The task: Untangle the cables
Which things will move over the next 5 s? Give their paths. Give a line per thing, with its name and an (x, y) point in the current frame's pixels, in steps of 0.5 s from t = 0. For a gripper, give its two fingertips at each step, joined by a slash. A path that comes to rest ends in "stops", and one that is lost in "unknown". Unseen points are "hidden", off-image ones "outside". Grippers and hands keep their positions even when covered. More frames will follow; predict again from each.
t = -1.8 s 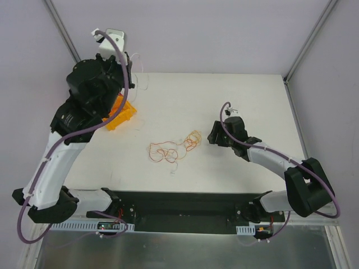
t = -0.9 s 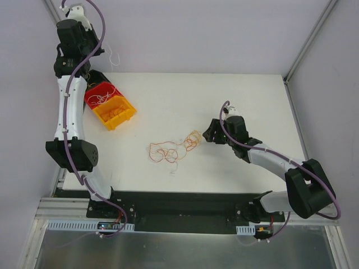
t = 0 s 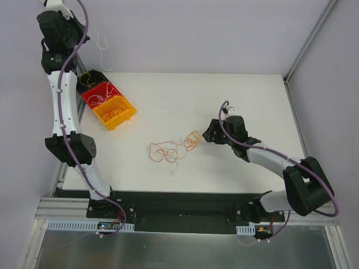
white cable: (101, 49) (90, 68) (91, 72) (94, 76) (96, 79) (98, 88) (100, 96) stops
robot's left gripper: (83, 27)/(84, 27) (79, 44)/(79, 43) (85, 57)/(85, 57) (79, 44)/(80, 44) (81, 51)/(82, 50) (84, 73)/(84, 73) (98, 91)/(99, 91) (84, 90)/(97, 84) (136, 134)/(150, 131) (166, 145)/(177, 143) (176, 144)/(180, 142)
robot's right gripper: (203, 134)/(213, 135) (203, 134)/(213, 135) (203, 134)/(213, 135) (202, 134)/(212, 135) (202, 134)/(212, 135) (202, 134)/(212, 135) (202, 134)/(212, 135) (202, 134)/(212, 135) (186, 148)/(196, 146) (188, 144)/(195, 145) (189, 146)/(196, 147)

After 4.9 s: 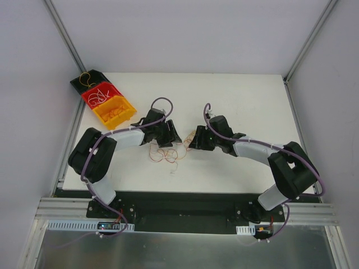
white cable: (172, 154) (175, 142) (160, 102) (145, 60) (158, 111) (161, 147) (159, 149) (159, 149) (155, 144) (126, 111) (102, 87)
red-orange cable: (171, 150) (177, 147) (192, 144) (216, 145) stops
yellow cable: (193, 139) (194, 138) (204, 134) (227, 126) hidden hidden hidden hidden hidden hidden hidden
yellow cable: (187, 143) (186, 141) (194, 136) (214, 126) stops
robot's left gripper: (173, 144)/(181, 141) (181, 138)/(181, 138) (171, 53)/(172, 53) (145, 18)/(146, 18) (158, 103)/(158, 103) (165, 134)/(166, 135) (157, 138)/(174, 141) (161, 136)/(174, 142) (168, 143)/(169, 144) (147, 102)/(148, 102) (109, 66)/(110, 66)
robot's right gripper: (190, 146)/(196, 147) (189, 141)/(192, 142) (202, 134)/(204, 135) (231, 128)/(233, 130) (219, 130)/(222, 132) stops

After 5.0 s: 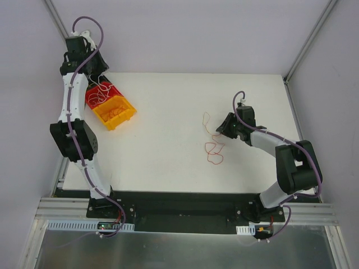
white cable: (102, 87) (100, 88) (102, 94) (102, 95) (101, 95) (100, 95) (100, 95) (100, 95) (100, 95) (100, 95) hidden
red-orange cable: (215, 148) (215, 148) (215, 148) (215, 148) (215, 148) (215, 148) (214, 149) (212, 149) (209, 143) (207, 145) (201, 148)
yellow cable: hidden hidden hidden hidden hidden hidden (228, 126) (227, 126) (220, 129) (210, 130) (202, 132)
yellow cable: (214, 125) (214, 125) (214, 125) (214, 125) (214, 125) (214, 125) (214, 125) (213, 123) (210, 105) (206, 97) (199, 83)
robot's left gripper: (108, 67)/(109, 66) (100, 70)/(101, 69) (99, 86)/(99, 85) (99, 90)/(99, 90) (88, 82)/(93, 72) (150, 110)/(161, 106) (189, 131)/(201, 127) (209, 132)/(212, 129) (210, 103)/(211, 103) (208, 93)/(209, 93) (206, 87)/(207, 87)
robot's right gripper: (217, 130)/(220, 131) (217, 130)/(220, 132) (217, 131)/(219, 132) (216, 130)/(219, 132) (216, 130)/(219, 132) (216, 132)/(221, 134) (214, 142)/(221, 145) (213, 146)/(217, 148) (217, 147)/(217, 147) (216, 141)/(228, 142) (188, 120)/(197, 116)

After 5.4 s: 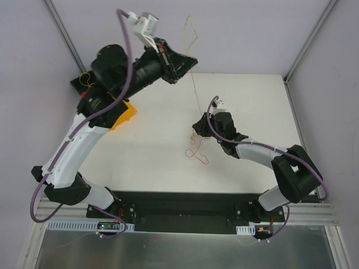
red-orange cable: (197, 150) (221, 124) (235, 129) (247, 129) (254, 126) (258, 120) (261, 110) (264, 106) (260, 109) (253, 113) (240, 122)
yellow cable: (195, 134) (209, 112) (224, 107) (204, 111) (204, 114) (203, 107) (203, 105) (131, 139) (84, 167) (148, 149) (169, 141)
yellow cable: (194, 73) (159, 61) (153, 61) (116, 63) (115, 74) (113, 79) (114, 89) (81, 88) (101, 96) (169, 111) (171, 132)
robot's left gripper: (196, 59)/(197, 59) (143, 29)/(144, 29) (99, 5)/(100, 5) (31, 2)/(32, 2) (22, 12)/(24, 12) (28, 20)/(29, 20) (47, 51)/(48, 51) outside (129, 71)/(130, 71) (176, 85)/(177, 86) (171, 130)/(179, 131)
robot's right gripper: (194, 125)/(196, 125) (212, 125)/(216, 127) (226, 126)/(226, 126) (251, 127)/(251, 127) (266, 125)/(266, 125) (272, 121)/(272, 121) (280, 113)/(280, 113) (285, 104)/(285, 104) (266, 107)/(266, 107) (256, 97)/(256, 97) (234, 98)/(234, 98)

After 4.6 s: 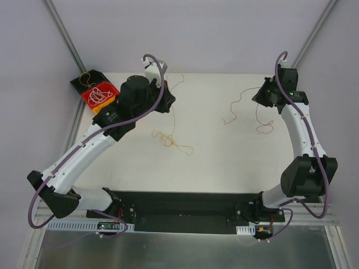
red-orange cable: (252, 112) (235, 126) (221, 138) (221, 138) (222, 138) (202, 119) (149, 85) (125, 84) (117, 89) (113, 104) (113, 112)
yellow cable: (174, 112) (170, 140) (167, 162) stops
robot's left gripper: (174, 97)/(175, 97) (167, 134)/(180, 136) (175, 120)/(191, 125) (208, 125)/(222, 133) (214, 128)/(225, 137) (213, 134)/(213, 134) (151, 77)/(151, 77) (123, 84)/(123, 83) (119, 91)/(119, 91) (115, 112)/(115, 111) (110, 115)/(115, 112)
robot's right gripper: (253, 99)/(253, 99) (228, 99)/(228, 99) (216, 129)/(225, 132) (248, 133)/(258, 138) (243, 141)/(253, 146) (238, 142)/(247, 147) (214, 140)/(222, 144) (211, 138)/(219, 141) stops

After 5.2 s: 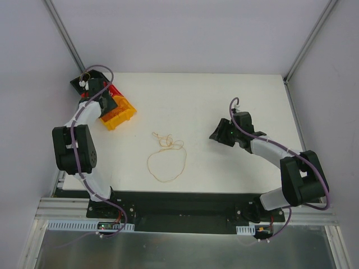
yellow cable: (169, 142) (169, 142) (169, 142) (167, 139) (157, 129) (143, 117) (114, 93) (94, 78) (90, 78) (90, 80) hidden
yellow cable: (167, 162) (167, 162) (167, 162) (171, 161) (190, 157) (205, 155) (195, 160) (190, 162) stops
robot's left gripper: (105, 112)/(113, 107) (126, 107)/(140, 104) (156, 138)/(169, 138) (162, 137)/(164, 136) (145, 123)/(146, 122) (142, 116)/(143, 116) (110, 93)/(111, 92) (87, 79)/(87, 78) (81, 75)/(82, 74) (83, 86)/(86, 75) (123, 105)/(129, 95)
robot's right gripper: (210, 137)/(218, 140) (203, 140)/(211, 142) (183, 152)/(191, 152) (188, 157)/(188, 157) (223, 141)/(223, 141) (230, 132)/(230, 132) (211, 148)/(211, 148) (208, 148)/(208, 148) (208, 146)/(208, 146) (207, 145)/(207, 145) (202, 137)/(202, 137)

